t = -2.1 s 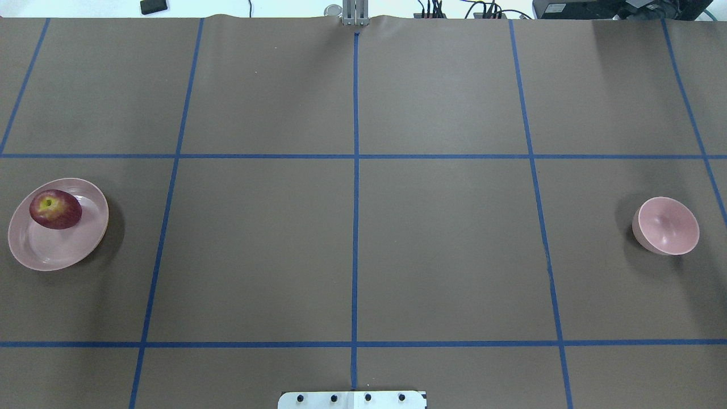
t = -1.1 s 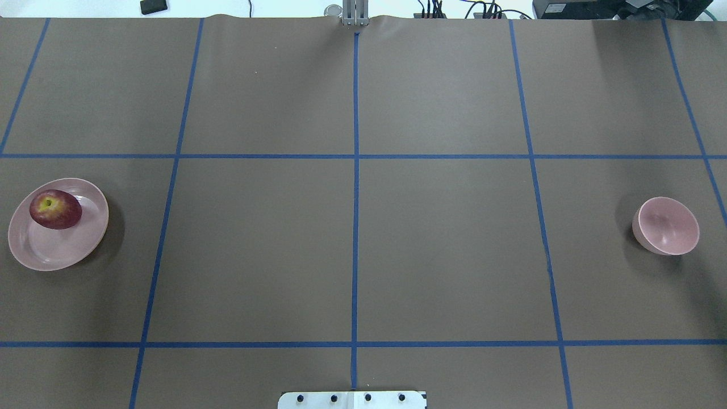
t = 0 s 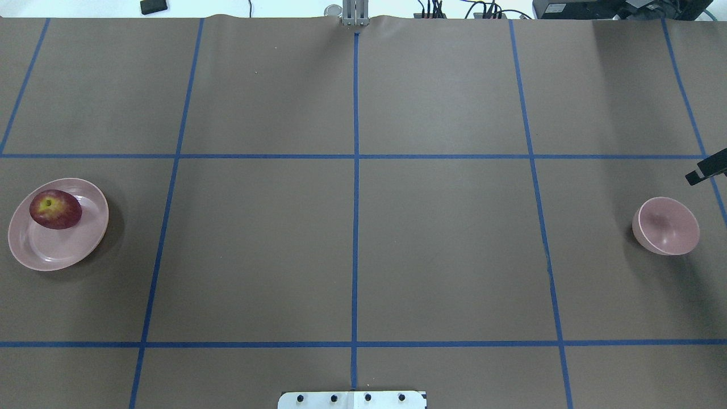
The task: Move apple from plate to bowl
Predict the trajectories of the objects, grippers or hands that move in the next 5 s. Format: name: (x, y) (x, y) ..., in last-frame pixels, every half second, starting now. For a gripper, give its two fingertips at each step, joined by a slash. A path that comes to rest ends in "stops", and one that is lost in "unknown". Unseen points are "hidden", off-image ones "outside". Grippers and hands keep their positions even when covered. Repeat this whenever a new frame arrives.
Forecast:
small pink bowl: (666, 226) (666, 226) (666, 226) (664, 224) (655, 212) (635, 174) (608, 144) (571, 128) (530, 120) (497, 120) (488, 128)
robot's left gripper: outside outside outside outside/(3, 125) outside/(27, 135) (11, 151)/(54, 149) (22, 164)/(66, 164) (28, 178)/(71, 178) (35, 190)/(78, 191) (31, 201)/(74, 202) (32, 207)/(73, 209)
robot's right gripper: (690, 181)/(723, 173) (682, 200)/(710, 192) (663, 220)/(689, 210) (665, 225)/(677, 220) (667, 210)/(668, 210) (653, 174)/(654, 174) (626, 151)/(628, 151) (592, 123)/(594, 123) (547, 119)/(549, 120) (520, 129)/(522, 130) (511, 137)/(513, 137)

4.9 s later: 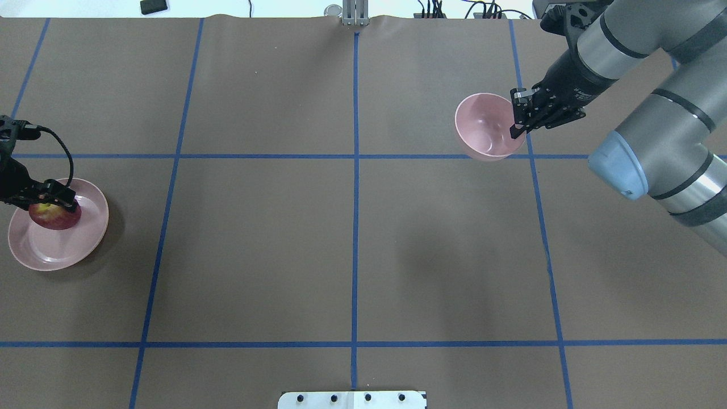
red apple: (55, 210) (51, 213) (45, 220) (64, 200) (79, 183) (87, 176) (90, 173) (101, 167) (175, 150) (272, 142) (336, 147)
small pink bowl: (488, 127) (484, 131) (468, 142) (411, 138) (365, 137) (350, 156) (349, 164) (356, 165) stops
robot's left gripper: (31, 206)/(73, 208) (34, 210)/(71, 212) (27, 218)/(64, 219) (49, 193)/(89, 193) (61, 179)/(101, 179) (69, 171)/(110, 171) (70, 170)/(112, 170) (81, 165)/(122, 162) (153, 153)/(194, 146) (257, 145)/(297, 134) (322, 150)/(360, 140)
robot's right gripper: (512, 136)/(514, 136) (509, 139)/(511, 139) (495, 151)/(497, 151) (442, 153)/(444, 153) (390, 142)/(392, 142) (374, 161)/(376, 160) (376, 167)/(378, 167) (375, 156)/(395, 156) (419, 116)/(460, 119) (519, 101)/(562, 102) (572, 89)/(617, 89)

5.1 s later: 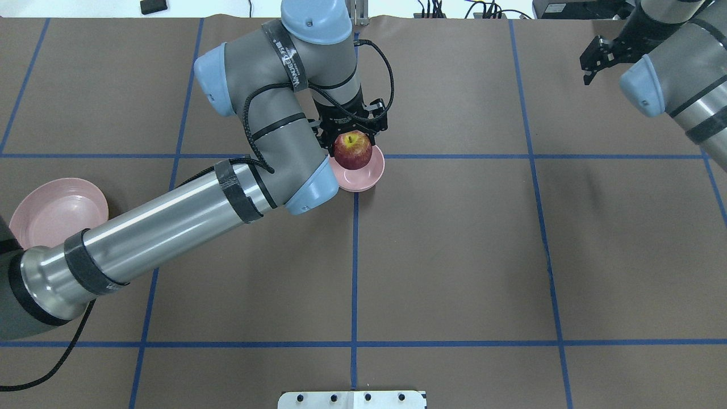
red apple: (353, 149) (357, 159) (355, 165) stops
robot's left gripper: (331, 152)/(367, 142) (339, 161)/(374, 153) (338, 166)/(372, 158) (335, 160)/(375, 151) (257, 125)/(301, 120) (110, 103)/(157, 107) outside outside outside outside outside
robot's right gripper: (585, 85)/(630, 85) (616, 80)/(662, 78) (619, 78)/(665, 77) (627, 75)/(673, 74) (660, 91)/(707, 89) (721, 115)/outside outside outside outside outside outside

